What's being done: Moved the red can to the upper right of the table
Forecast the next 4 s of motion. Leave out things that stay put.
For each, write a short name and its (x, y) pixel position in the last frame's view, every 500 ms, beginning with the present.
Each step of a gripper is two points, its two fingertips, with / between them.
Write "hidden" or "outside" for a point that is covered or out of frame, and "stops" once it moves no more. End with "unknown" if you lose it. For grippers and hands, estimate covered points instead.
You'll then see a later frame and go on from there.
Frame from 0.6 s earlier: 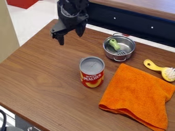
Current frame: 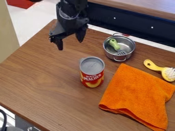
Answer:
red peaches can: (92, 72) (92, 72) (92, 72) (92, 72) (92, 71) (89, 62) (86, 55) (83, 48) (82, 44)
black robot gripper: (61, 50)/(81, 42) (69, 64)/(90, 57) (76, 78)/(98, 72) (83, 89)/(106, 82) (87, 83)/(108, 77) (83, 72)/(104, 67) (81, 65)/(101, 59) (79, 57)/(98, 51) (78, 53)/(96, 46)

